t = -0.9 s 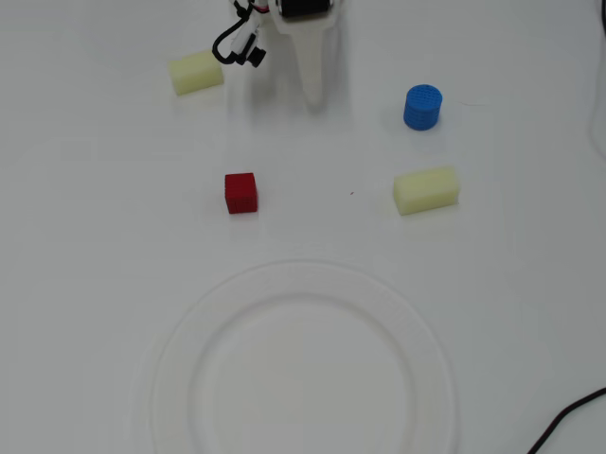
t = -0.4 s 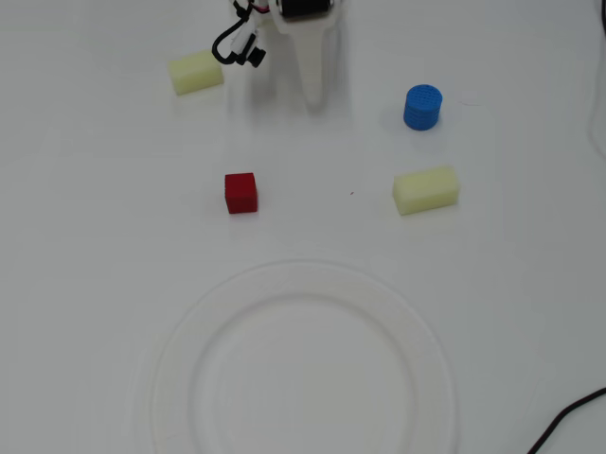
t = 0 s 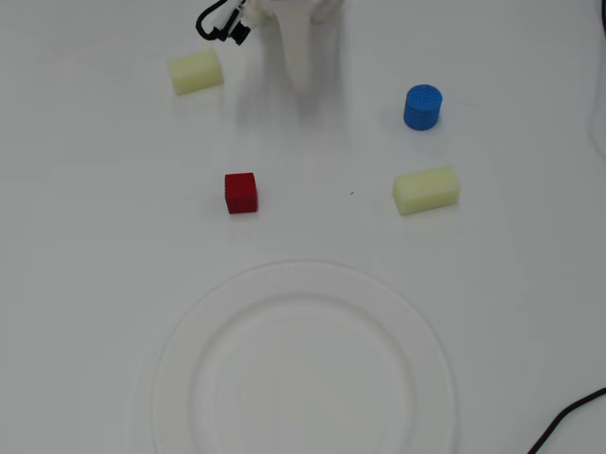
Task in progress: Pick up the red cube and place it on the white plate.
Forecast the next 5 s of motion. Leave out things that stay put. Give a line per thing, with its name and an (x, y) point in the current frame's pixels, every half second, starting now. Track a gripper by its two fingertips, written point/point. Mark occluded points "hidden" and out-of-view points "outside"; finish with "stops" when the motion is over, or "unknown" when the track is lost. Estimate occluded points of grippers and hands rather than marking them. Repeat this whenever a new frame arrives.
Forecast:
red cube: (241, 193) (241, 193) (241, 193) (240, 191) (266, 181) (285, 234) (305, 286) (303, 364) (300, 397) stops
gripper: (302, 73)/(302, 73) (247, 131)/(247, 158) (239, 165)/(243, 209) (229, 188)/(229, 192) (255, 180)/(255, 182) (279, 278)/(279, 280) (303, 291)/(302, 300) (296, 225)/(289, 289) (286, 81)/(288, 135) (286, 66)/(291, 102) (285, 92)/(288, 122)

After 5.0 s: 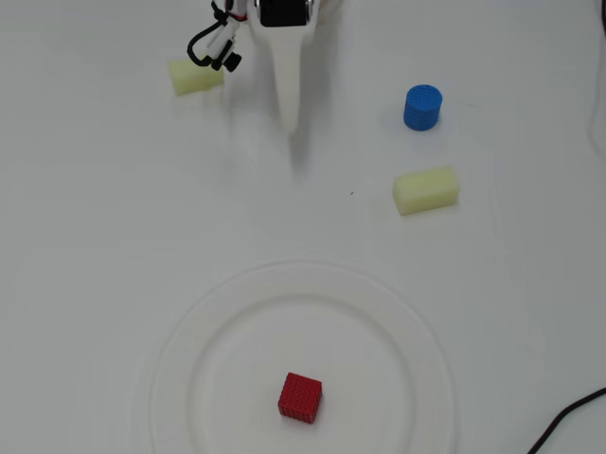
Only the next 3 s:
gripper: (285, 92)/(288, 122) (287, 97)/(287, 98) (280, 96)/(280, 96) (284, 97)/(284, 102) (284, 98)/(283, 107) stops

